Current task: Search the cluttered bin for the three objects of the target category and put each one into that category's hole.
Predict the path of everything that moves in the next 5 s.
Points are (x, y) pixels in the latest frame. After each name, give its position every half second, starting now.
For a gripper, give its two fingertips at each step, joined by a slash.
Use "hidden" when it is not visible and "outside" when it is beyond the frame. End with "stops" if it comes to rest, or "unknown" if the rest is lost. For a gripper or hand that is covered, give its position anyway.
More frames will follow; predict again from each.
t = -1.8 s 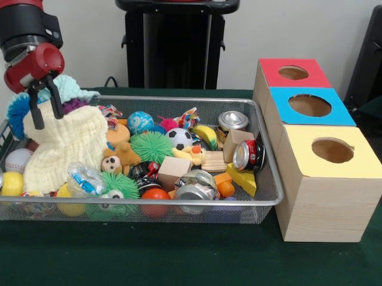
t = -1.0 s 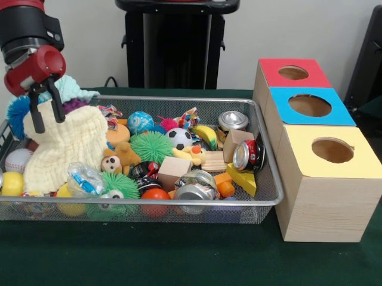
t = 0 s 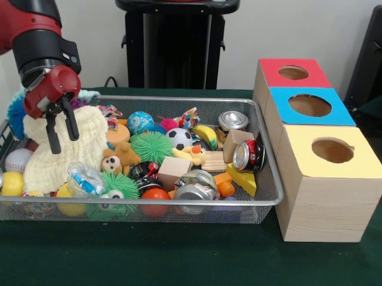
crushed clear plastic bottle: (85, 181) (85, 181) (85, 181) (85, 181) (85, 181) (94, 182) (106, 179) (91, 175) (92, 179) (92, 179) (68, 182)
yellow ball: (72, 199) (72, 199) (72, 199) (72, 199) (72, 199) (73, 199) (75, 198) (73, 199) (73, 199) (73, 199) (63, 199)
gripper: (72, 141)/(58, 151) (71, 148)/(57, 158) (60, 158)/(46, 167) (65, 165)/(51, 174) (69, 164)/(56, 174) (88, 168)/(76, 178) (103, 164)/(91, 173) (110, 162)/(98, 170) (111, 163)/(99, 171) (113, 166)/(102, 174) (92, 182)/(81, 187)

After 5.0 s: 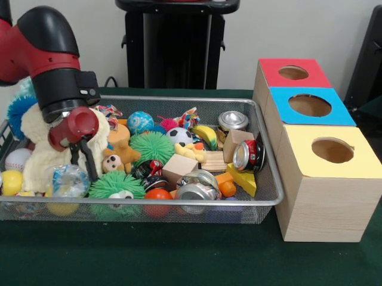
crushed clear plastic bottle: (68, 182) (32, 184) (18, 177) (12, 177) (12, 178) (16, 171) (23, 149) (34, 134) (38, 117) (38, 109) (55, 107)
gripper: (92, 182)/(81, 187) (56, 182)/(53, 184) (35, 181)/(35, 183) (29, 182)/(28, 183) (30, 184)/(30, 185) (34, 172)/(33, 173) (39, 150)/(38, 150) (49, 136)/(48, 137) (54, 114)/(53, 114) (53, 110)/(52, 110) (67, 108)/(66, 108)

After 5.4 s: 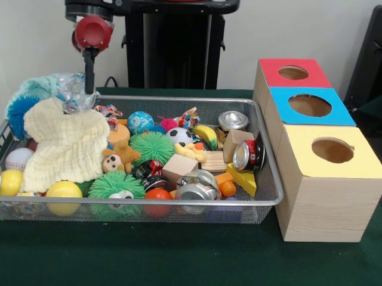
crushed clear plastic bottle: (76, 93) (92, 74) (94, 71) (99, 74) (122, 67) (129, 46) (137, 43) (164, 40) (194, 38) (214, 37) (246, 36)
gripper: (88, 90)/(86, 90) (104, 71)/(103, 70) (104, 68)/(104, 67) (110, 72)/(111, 71) (133, 61)/(133, 60) (135, 36)/(136, 35) (142, 28)/(143, 28) (176, 33)/(180, 33) (208, 30)/(211, 29) (226, 29)/(228, 28) (261, 27)/(262, 27)

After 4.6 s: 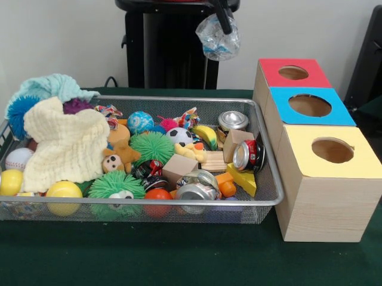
crushed clear plastic bottle: (218, 37) (252, 36) (258, 36) (266, 43) (296, 55) (303, 64) (292, 73) (291, 75) (297, 76) (302, 81) (308, 89)
gripper: (230, 29)/(232, 28) (263, 27)/(264, 26) (270, 28)/(271, 26) (275, 32)/(276, 32) (311, 48)/(312, 47) (321, 56)/(322, 55) (301, 65)/(302, 64) (301, 68)/(301, 66) (307, 68)/(308, 66) (311, 72)/(312, 71) (321, 80)/(321, 79)

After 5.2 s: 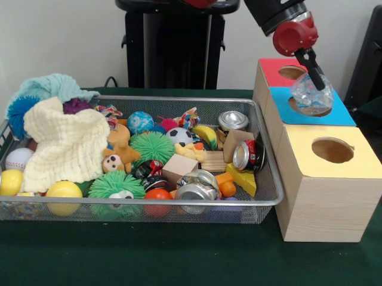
crushed clear plastic bottle: (312, 94) (300, 89) (292, 87) (315, 85) (318, 86) (306, 91) (303, 92) (303, 92) (308, 94) (315, 100) (310, 107)
gripper: (323, 84)/(324, 83) (309, 79)/(311, 78) (297, 77)/(298, 76) (324, 76)/(324, 75) (333, 76)/(333, 74) (309, 84)/(310, 82) (312, 85)/(313, 83) (312, 84)/(313, 82) (314, 83)/(314, 81) (328, 92)/(328, 89) (320, 103)/(320, 101)

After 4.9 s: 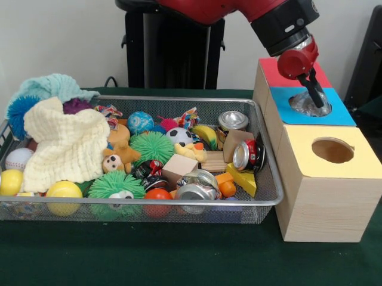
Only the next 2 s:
gripper: (321, 101)/(322, 98) (320, 111)/(322, 103) (320, 111)/(322, 104) (305, 129)/(305, 123) (310, 116)/(300, 117)

